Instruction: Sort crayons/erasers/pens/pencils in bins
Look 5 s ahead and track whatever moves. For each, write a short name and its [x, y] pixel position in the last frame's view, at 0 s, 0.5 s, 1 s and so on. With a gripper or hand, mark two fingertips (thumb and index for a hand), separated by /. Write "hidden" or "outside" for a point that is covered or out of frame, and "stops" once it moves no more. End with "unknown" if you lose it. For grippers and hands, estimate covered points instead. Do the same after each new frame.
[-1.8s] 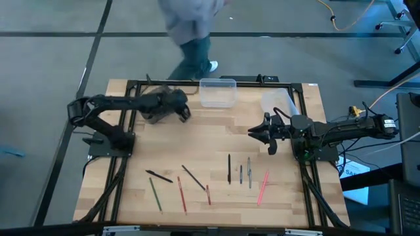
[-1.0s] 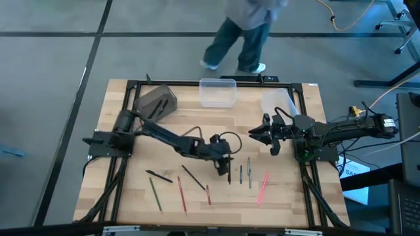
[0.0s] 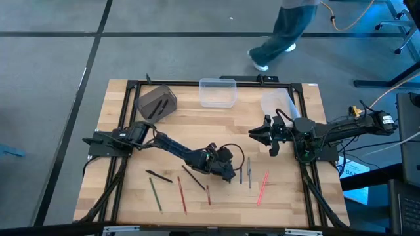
black pen: [229, 169] hidden hidden hidden [221, 157] [212, 147] [197, 128] [182, 110] [168, 103] [162, 103] [160, 104]
robot's left gripper: [228, 156]/[231, 161] [221, 155]/[224, 160] [222, 155]/[223, 158] [222, 155]/[222, 159] [214, 156]/[215, 160] [214, 141]/[215, 141] [193, 121]/[193, 121] [169, 106]/[170, 107] [164, 98]/[164, 99] [162, 96]/[164, 99] [172, 102]/[175, 105]

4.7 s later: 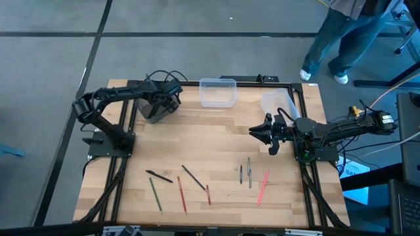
robot's left gripper: [162, 96]/[165, 99] [187, 111]/[190, 114] [216, 158]/[216, 164] [207, 178]/[205, 185] [174, 173]/[173, 181] [160, 173]/[158, 180] [160, 171]/[159, 175] [168, 155]/[168, 156] [173, 119]/[173, 120] [160, 100]/[161, 101] [154, 101]/[155, 102]

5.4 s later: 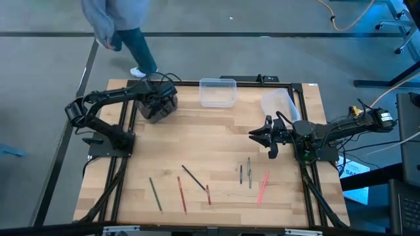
dark brown pencil: [194, 178] [194, 178] [194, 178] [194, 177] [194, 174] [194, 165] [194, 149] [199, 128] [203, 106] [210, 90] [216, 89]
red crayon: [208, 195] [208, 195] [208, 195] [211, 194] [220, 195] [231, 198] [236, 199] [238, 200] stops
robot's left gripper: [156, 100]/[159, 104] [186, 128]/[187, 133] [196, 176]/[194, 180] [195, 177]/[193, 180] [195, 175]/[195, 175] [196, 166]/[196, 166] [192, 153]/[192, 153] [188, 132]/[188, 132] [204, 115]/[204, 115] [218, 81]/[218, 81] [216, 85]/[218, 88]

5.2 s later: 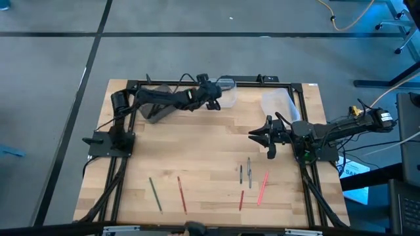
red pencil: [182, 195] [182, 195] [182, 195] [182, 195] hidden [182, 195] [182, 195] hidden [190, 184] [199, 159] [210, 126]
robot's left gripper: [215, 84]/[216, 88] [206, 135]/[208, 140] [187, 177]/[189, 183] [186, 182]/[190, 186] [179, 190]/[181, 196] [183, 188]/[182, 194] [184, 186]/[179, 192] [182, 186]/[178, 190] [184, 179]/[183, 180] [191, 170]/[191, 170] [202, 130]/[202, 130]

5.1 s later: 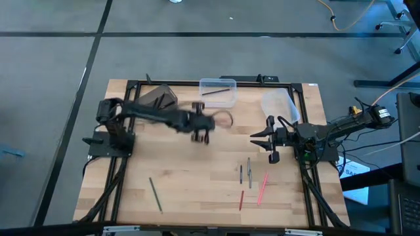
red pencil: [213, 120] [213, 85] [217, 83] [218, 92] stops
robot's left gripper: [204, 119]/[204, 119] [209, 87]/[209, 87] [214, 84]/[214, 85] [208, 82]/[210, 86] [202, 114]/[203, 119] [175, 163]/[172, 168] [160, 183]/[157, 187] [154, 191]/[151, 195] [153, 190]/[149, 194] [155, 185]/[151, 188] [156, 185]/[155, 186]

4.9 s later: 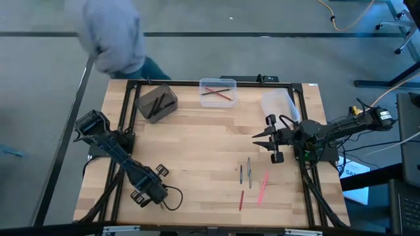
green pencil: [156, 193] [170, 180] [198, 146] [211, 102] [217, 91] [216, 98] [215, 101] stops
human hand: outside outside outside [182, 235]/[176, 232] [191, 233]/[188, 222] [193, 234]/[191, 222] outside outside outside outside outside
robot's left gripper: [156, 185]/[154, 187] [165, 177]/[164, 177] [192, 144]/[192, 144] [212, 95]/[212, 95] [215, 87]/[215, 88] [213, 82]/[213, 87] [225, 107]/[225, 113] [248, 147]/[248, 153] [265, 161]/[266, 169] [270, 172]/[272, 180] [266, 175]/[268, 183]
robot's right gripper: [253, 142]/[252, 137] [253, 142]/[252, 137] [253, 142]/[252, 137] [253, 142]/[252, 137] [253, 142]/[252, 137] [252, 141]/[251, 136] [252, 140]/[252, 135] [261, 127]/[261, 122] stops

